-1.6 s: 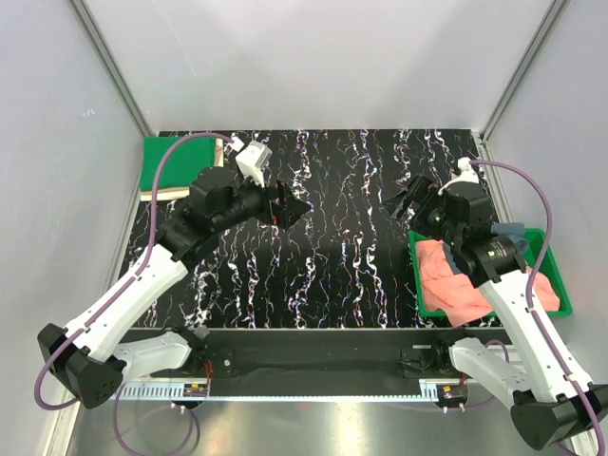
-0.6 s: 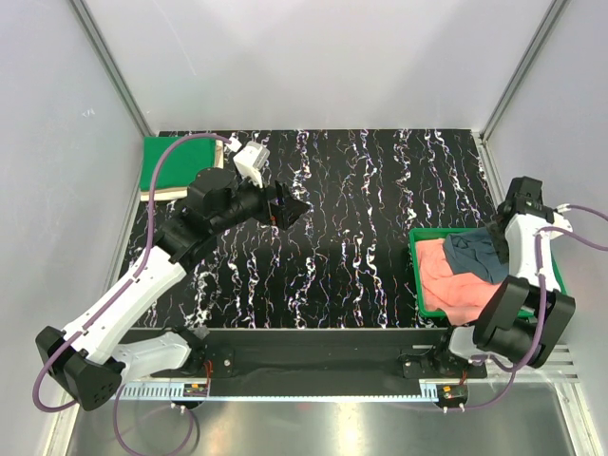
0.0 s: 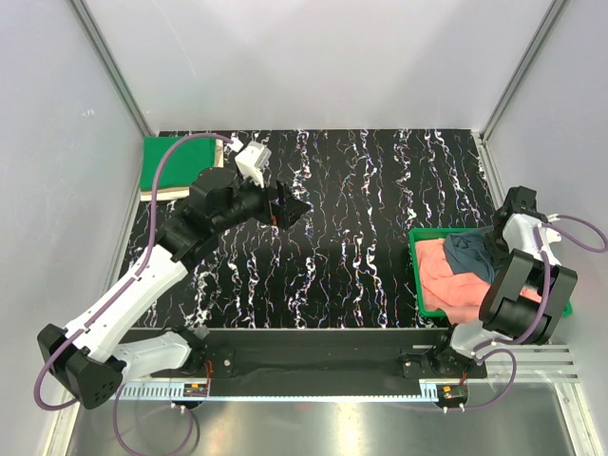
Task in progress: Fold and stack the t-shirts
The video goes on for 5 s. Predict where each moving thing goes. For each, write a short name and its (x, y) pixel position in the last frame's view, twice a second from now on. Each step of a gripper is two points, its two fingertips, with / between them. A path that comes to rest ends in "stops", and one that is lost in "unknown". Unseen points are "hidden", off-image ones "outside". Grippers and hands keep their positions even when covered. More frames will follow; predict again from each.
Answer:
blue-gray t-shirt: (483, 253) (484, 247) (485, 241) (410, 210) (335, 178) (329, 191) (325, 206) (327, 211) (329, 214) (328, 224) (327, 228)
robot's left gripper: (282, 193)/(309, 205) (281, 192)/(308, 204) (280, 192)/(307, 204) (276, 191)/(304, 202) (255, 188)/(287, 193) (268, 200)/(297, 203) (273, 246)/(296, 240) (292, 243)/(293, 242) (263, 243)/(263, 243) (258, 275)/(267, 273) (253, 266)/(272, 262)
robot's right gripper: (489, 250)/(495, 265) (501, 246)/(501, 246) (505, 199)/(505, 199) (505, 53)/(505, 53) (364, 90)/(364, 90) (402, 204)/(409, 208) (363, 201)/(375, 206) (387, 194)/(387, 194) (399, 197)/(399, 197) (402, 206)/(408, 211) (332, 231)/(343, 233)

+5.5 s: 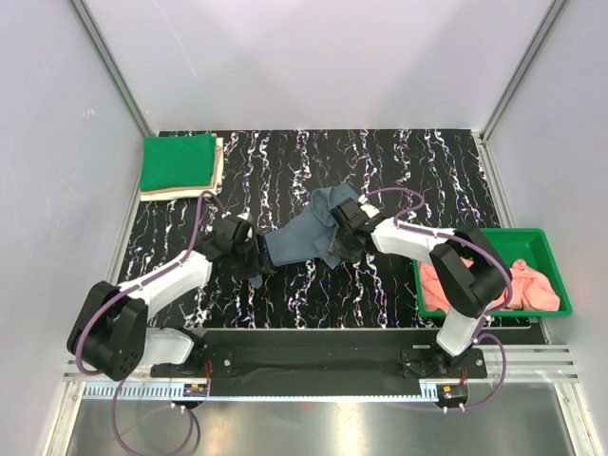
robot's left gripper: (257, 274)/(274, 269) (259, 265)/(259, 265) (252, 266)/(252, 266) (245, 257)/(245, 257) (249, 261)/(249, 261) stops
robot's right gripper: (333, 253)/(342, 257) (365, 224)/(365, 224) (407, 190)/(407, 190) (414, 190)/(419, 197) (411, 193)/(420, 202) (406, 195)/(417, 201) (410, 195)/(420, 201) (409, 197)/(416, 201) stops

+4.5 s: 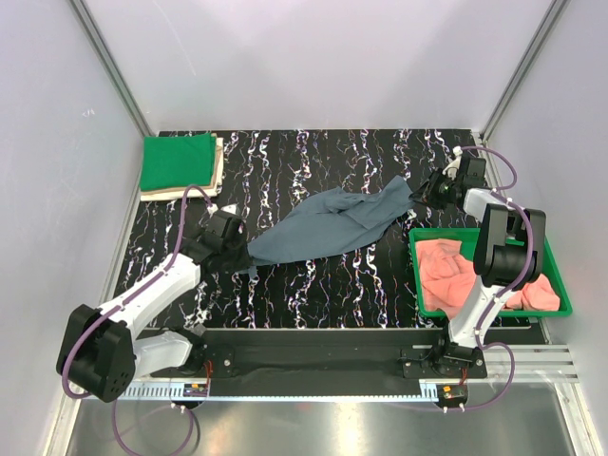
blue-gray t-shirt: (333, 224) (333, 224) (333, 224) (333, 224) (333, 224) (333, 224) (333, 224) (333, 224) (333, 224) (333, 223) (336, 147)
robot's left gripper: (252, 263)/(252, 263) (252, 263)/(252, 263) (252, 263)/(252, 263) (252, 262)/(252, 262) (253, 262)/(253, 262) (253, 262)/(253, 262) (254, 263)/(254, 263) (256, 263)/(256, 263) (256, 263)/(256, 263) (257, 253)/(257, 253) (228, 121)/(228, 121)
robot's right gripper: (411, 197)/(414, 199) (410, 197)/(413, 199) (409, 196)/(413, 198) (411, 196)/(414, 198) (412, 193)/(415, 196) (410, 193)/(416, 197) (410, 193)/(413, 195) (407, 192)/(410, 194) (406, 192)/(409, 194) (409, 184)/(409, 184) (499, 23)/(499, 23)

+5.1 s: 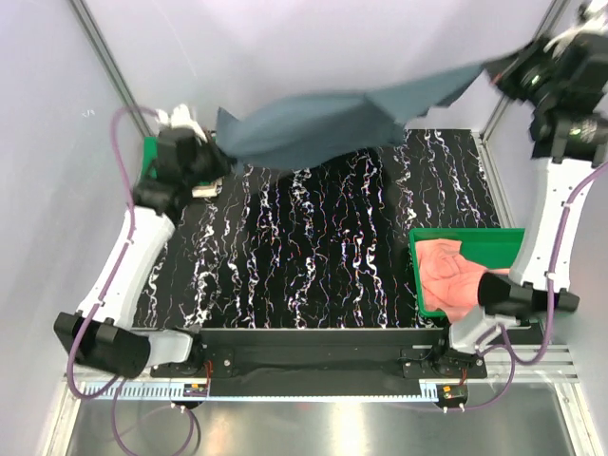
blue-gray t-shirt: (334, 123) (329, 207) (328, 208) (327, 207) (327, 206) (327, 206) (323, 192) (310, 171) (298, 188) (295, 207) (291, 226)
robot's left gripper: (236, 160)/(236, 160) (238, 263)/(254, 258) (246, 239)/(256, 235) (236, 232)/(247, 228) (236, 245)/(249, 242) (240, 247)/(247, 246) (233, 207)/(233, 207) (145, 103)/(145, 103) (19, 194)/(19, 194) (138, 115)/(138, 115) (187, 165)/(187, 165)
robot's right gripper: (486, 63)/(486, 63) (428, 201)/(428, 201) (423, 201)/(423, 201) (424, 195)/(424, 195) (423, 191)/(423, 191) (421, 191)/(421, 191) (429, 181)/(429, 181) (507, 62)/(507, 62) (557, 215)/(557, 215) (485, 45)/(485, 45) (394, 114)/(394, 114)

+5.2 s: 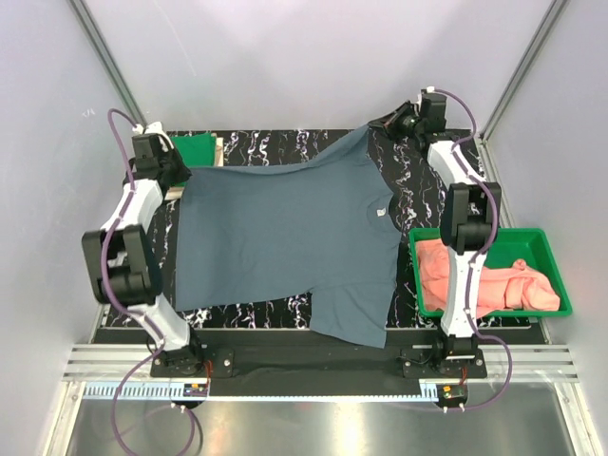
blue-gray t-shirt: (290, 236) (290, 240) (290, 245) (290, 253) stops
robot's left gripper: (190, 171)/(190, 171) (181, 173)/(181, 173) (179, 189)/(179, 189) (177, 212)/(177, 212) (178, 217)/(178, 217) (175, 223)/(177, 223) (166, 225)/(176, 224) (189, 226)/(197, 224) (235, 207)/(244, 204) (229, 208)/(238, 206) (228, 205)/(238, 203)
robot's right gripper: (371, 124)/(371, 124) (376, 129)/(376, 129) (388, 155)/(388, 155) (389, 204)/(389, 204) (391, 203)/(391, 203) (391, 211)/(391, 211) (389, 221)/(389, 221) (388, 222)/(388, 222) (392, 211)/(392, 211) (383, 207)/(389, 209) (339, 238)/(339, 238)

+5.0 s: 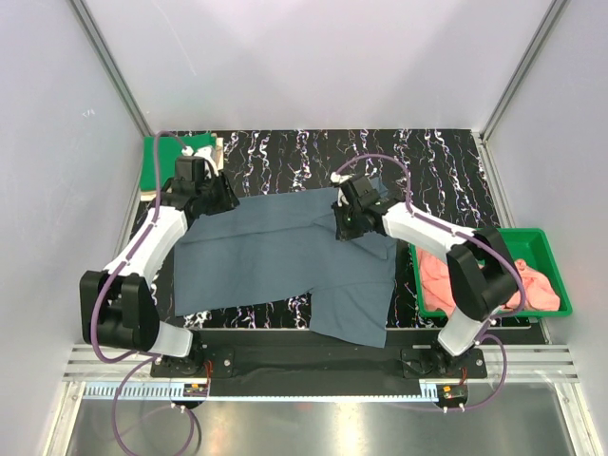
robot's right gripper: (338, 237)/(338, 237) (347, 244)/(348, 243) (348, 238)/(351, 238) (344, 232)/(348, 231) (340, 231)/(343, 230) (338, 232)/(340, 232) (339, 232)/(343, 231) (341, 232)/(342, 231) (341, 231)/(341, 231) (345, 227)/(345, 227) (345, 224)/(347, 223)

